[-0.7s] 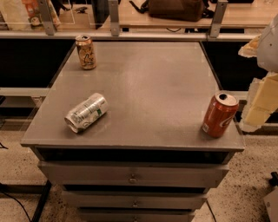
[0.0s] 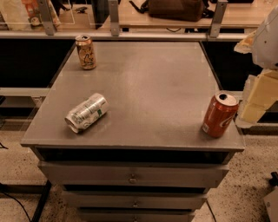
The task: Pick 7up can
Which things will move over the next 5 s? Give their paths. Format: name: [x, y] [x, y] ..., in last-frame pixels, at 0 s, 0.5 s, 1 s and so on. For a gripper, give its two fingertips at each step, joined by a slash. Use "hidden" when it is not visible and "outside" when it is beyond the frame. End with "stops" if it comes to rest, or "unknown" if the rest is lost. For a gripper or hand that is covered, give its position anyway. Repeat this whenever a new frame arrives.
robot gripper: [242, 126]/[235, 49] [214, 108]/[202, 36] [185, 99]/[164, 33] [161, 99]/[130, 38] [149, 107]/[109, 53] [142, 114]/[99, 65] [136, 122]/[88, 76] [127, 122]/[77, 78] [119, 120]/[68, 79] [117, 121]/[70, 84] [112, 122]/[76, 93]

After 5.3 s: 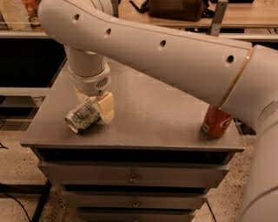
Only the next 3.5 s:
silver and green 7up can: [87, 113] [86, 115] [86, 116] [86, 113] [85, 109] [85, 105] [86, 99] [86, 96]
robot gripper: [106, 122]/[82, 101] [102, 122]/[83, 104] [100, 122]/[82, 105] [100, 118]/[82, 102] [100, 114]/[81, 98] [99, 110]/[81, 93] [99, 104]/[82, 87] [100, 102]/[83, 85]

